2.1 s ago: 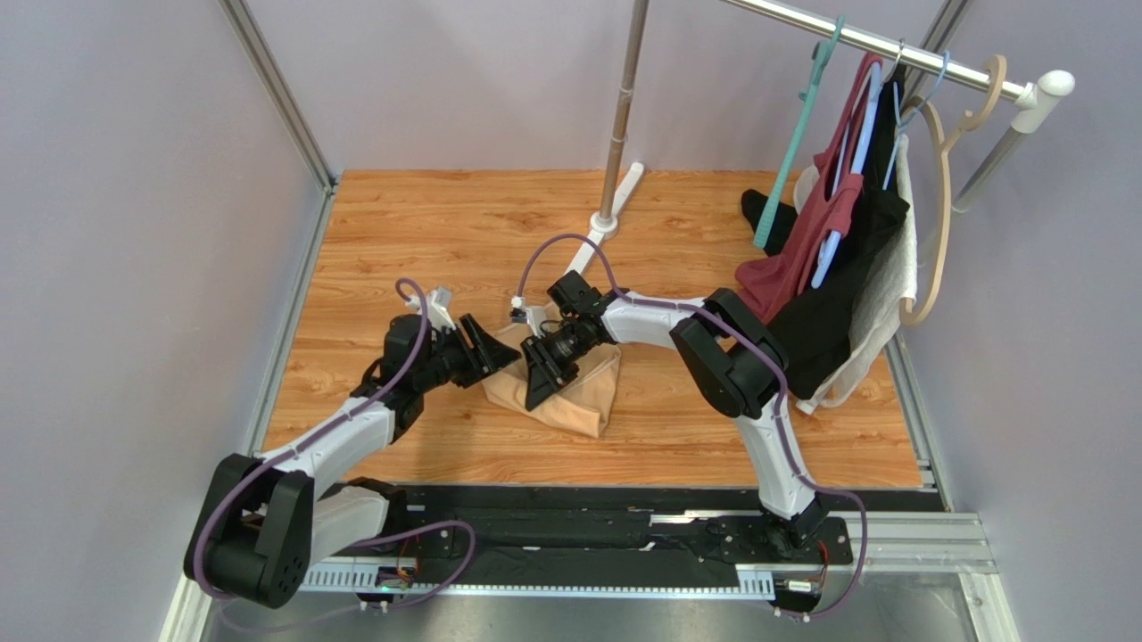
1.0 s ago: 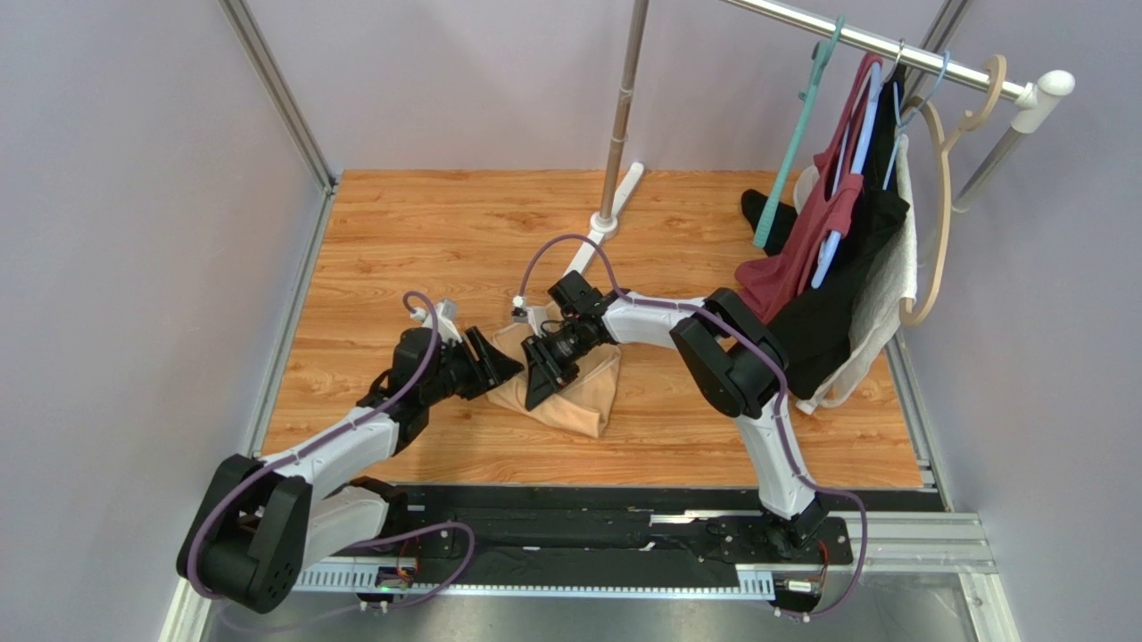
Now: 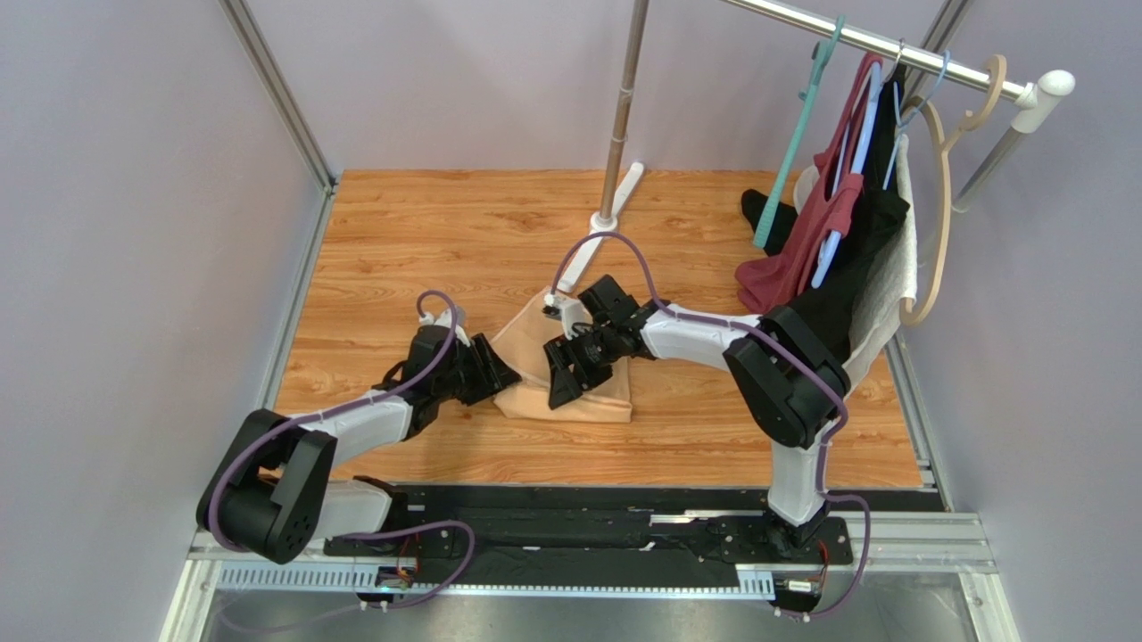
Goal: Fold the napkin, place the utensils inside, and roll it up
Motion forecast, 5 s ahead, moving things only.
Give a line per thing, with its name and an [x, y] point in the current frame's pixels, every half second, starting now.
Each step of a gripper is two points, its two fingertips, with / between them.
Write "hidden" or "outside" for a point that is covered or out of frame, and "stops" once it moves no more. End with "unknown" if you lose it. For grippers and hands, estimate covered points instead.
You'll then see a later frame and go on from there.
beige cloth napkin: [564, 364] [557, 364] [555, 364] [555, 364] [553, 362] [546, 364] stops
robot's left gripper: [501, 384]/[518, 376] [495, 372]/[514, 364] [496, 365]/[515, 358] [518, 367]/[536, 360] [513, 377]/[532, 369] [504, 387]/[522, 379] stops
robot's right gripper: [552, 404]/[570, 393] [560, 396]/[566, 392] [557, 396]/[562, 393] [556, 395]/[561, 393] [547, 398]/[561, 391] [566, 384]/[589, 369] [583, 402]/[605, 391] [579, 405]/[595, 399] [552, 420]/[572, 385] [533, 428]/[543, 389] [522, 414]/[527, 389]

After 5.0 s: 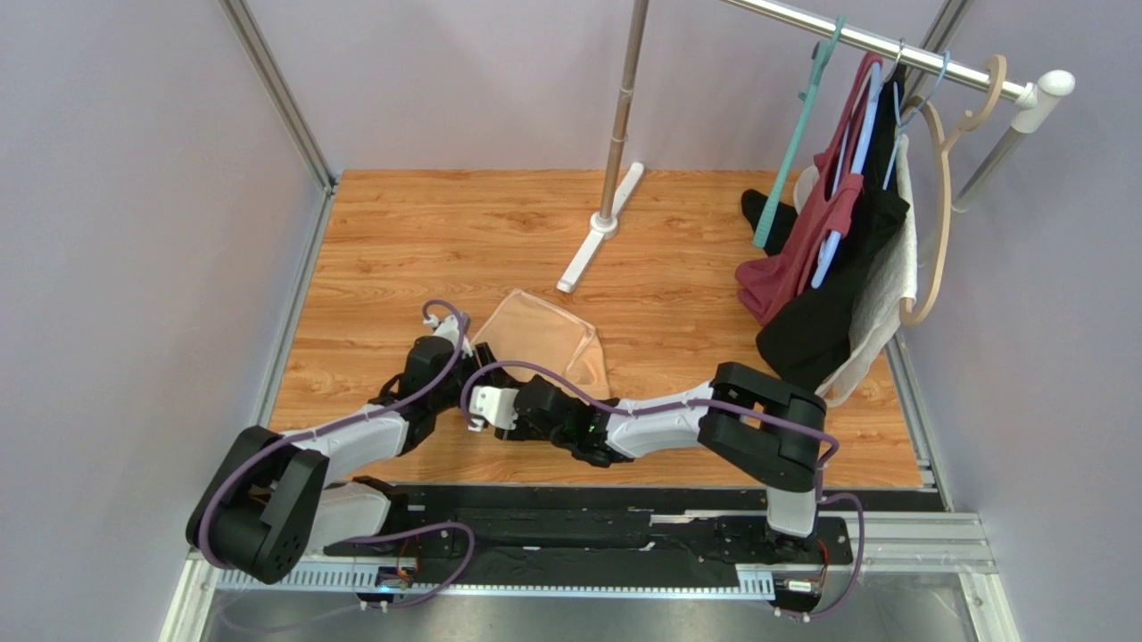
beige cloth napkin: [541, 362] [542, 363] [547, 370] [558, 383] [562, 388] [564, 390] [560, 387] [551, 376] stops
robot's left gripper: [500, 387]/[518, 383] [488, 366]/[514, 360] [446, 372]/[473, 361] [462, 384]/[487, 377] [481, 393]/[504, 387] [493, 396]/[511, 391] [503, 393]/[503, 393] stops
robot's right gripper: [523, 413]/[527, 392] [530, 414]/[532, 408] [539, 426]/[541, 421] [537, 424]/[540, 421] [530, 425]/[532, 424] [528, 429]/[531, 429] [528, 425]/[537, 425] [549, 396]/[571, 383] [564, 420]/[583, 388] [562, 428]/[576, 397] [567, 426]/[571, 416]

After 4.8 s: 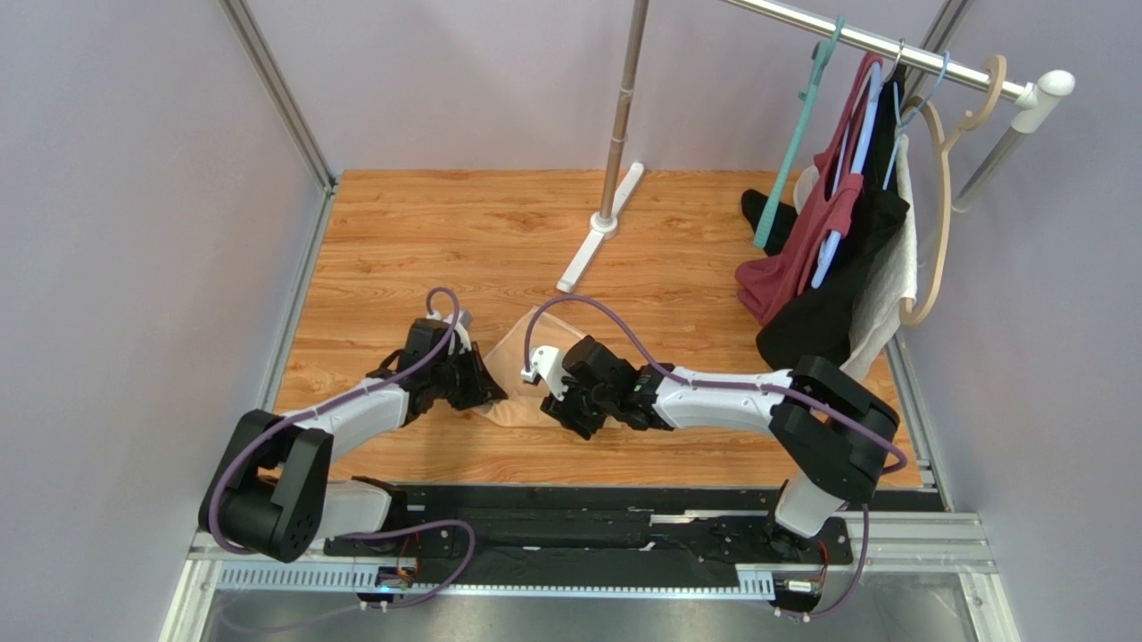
beige cloth napkin: [550, 376] [560, 375] [568, 381] stops
robot's left gripper: [503, 395]/[503, 395] [493, 380]/[507, 376] [464, 369]/[492, 360] [482, 374]/[507, 364] [496, 371]/[511, 365] stops
robot's right gripper: [564, 425]/[572, 407] [561, 425]/[564, 420] [555, 430]/[558, 427] [549, 431]/[551, 429] [550, 430]/[552, 429] [550, 427]/[566, 416] [571, 432]/[595, 409] [586, 441]/[593, 435] [581, 448]/[603, 433] [538, 420]/[562, 389] [526, 428]/[542, 394]

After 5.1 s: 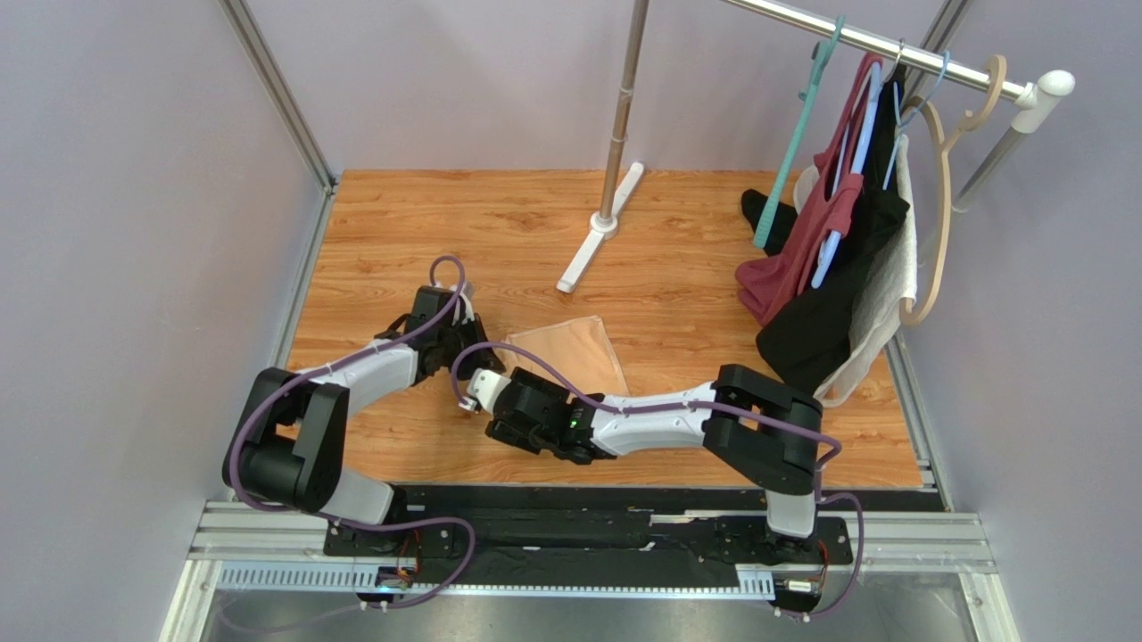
robot's left gripper: [502, 368]/[502, 368] [502, 369]/[503, 369] [480, 352]/[506, 344] [470, 370]/[496, 364] [478, 382]/[504, 375] [493, 378]/[510, 374] [504, 378]/[511, 376] [503, 382]/[516, 378] [509, 379]/[509, 379] stops
robot's right gripper: [525, 425]/[541, 392] [522, 410]/[538, 382] [523, 404]/[529, 397] [526, 405]/[530, 402] [527, 411]/[530, 410] [529, 409]/[532, 409] [531, 408]/[533, 409] [532, 408]/[534, 408] [533, 407]/[535, 408] [536, 384]/[555, 380] [541, 399]/[558, 370]

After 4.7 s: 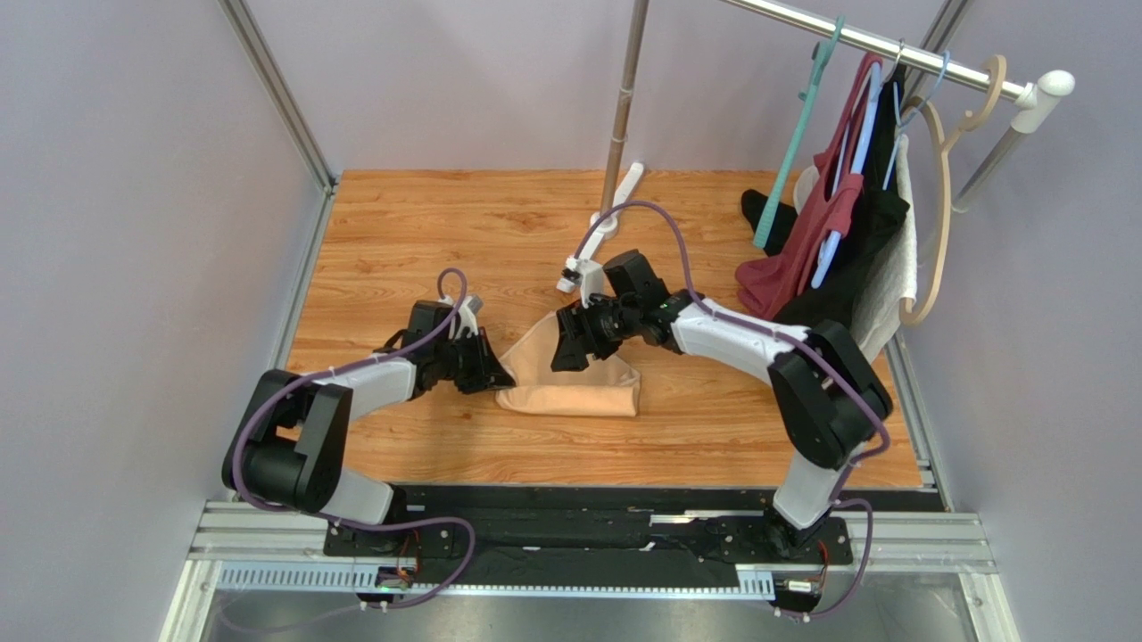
beige cloth napkin: [567, 373] [567, 371] [567, 371] [569, 373] [578, 384] [583, 396] stops
robot's left gripper: [514, 383]/[514, 383] [515, 380]/[515, 380] [516, 379]/[516, 379] [516, 377]/[516, 377] [490, 350]/[513, 344] [486, 367]/[509, 364] [505, 373]/[526, 369] [526, 369]/[528, 369] stops
robot's right gripper: [552, 368]/[572, 354] [548, 426]/[562, 392] [553, 421]/[564, 390] [548, 409]/[557, 385] [553, 408]/[556, 403] [548, 412]/[551, 409] [550, 412]/[553, 411] [550, 411]/[553, 411] [557, 388]/[579, 377] [552, 431]/[572, 398] [559, 425]/[576, 394]

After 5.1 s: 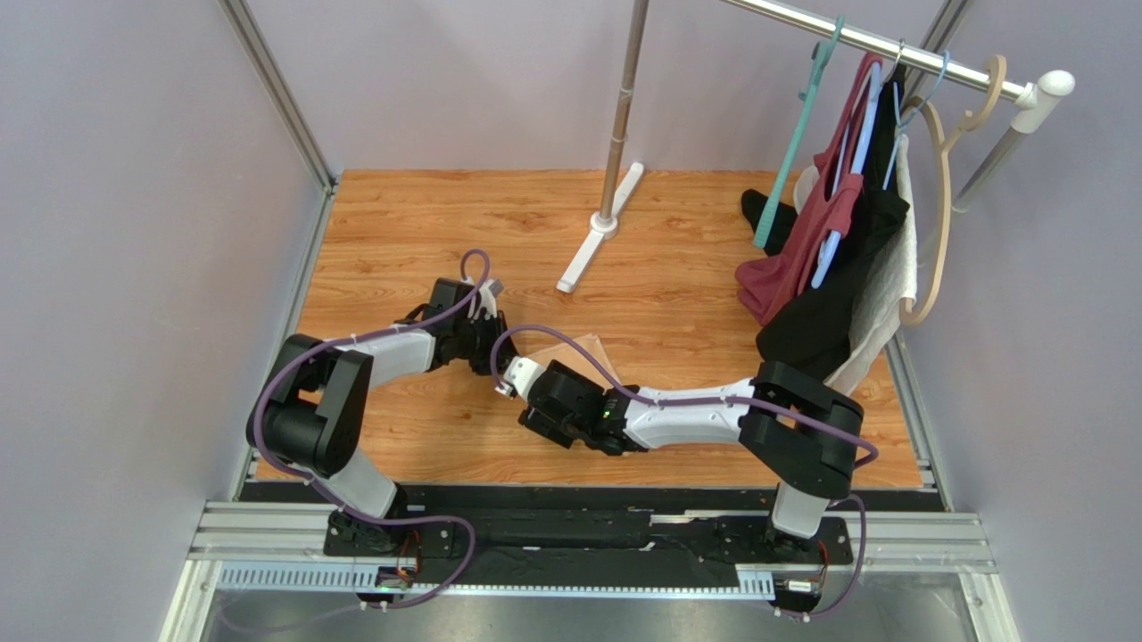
robot's left gripper: [527, 369]/[527, 369] [506, 354]/[528, 350] [492, 369]/[516, 366] [505, 371]/[526, 367] [514, 369]/[521, 367] [517, 367]/[524, 365] [517, 367]/[524, 365] [506, 362]/[528, 358] [490, 364]/[514, 360] [496, 374]/[520, 369] [510, 370]/[517, 369]
robot's right gripper: [558, 421]/[574, 390] [562, 402]/[566, 395] [551, 403]/[555, 400] [548, 403]/[552, 402] [551, 396]/[570, 387] [544, 414]/[564, 382] [556, 416]/[572, 386] [558, 396]/[562, 390] [549, 400]/[553, 397] [545, 406]/[548, 405] [541, 404]/[558, 397]

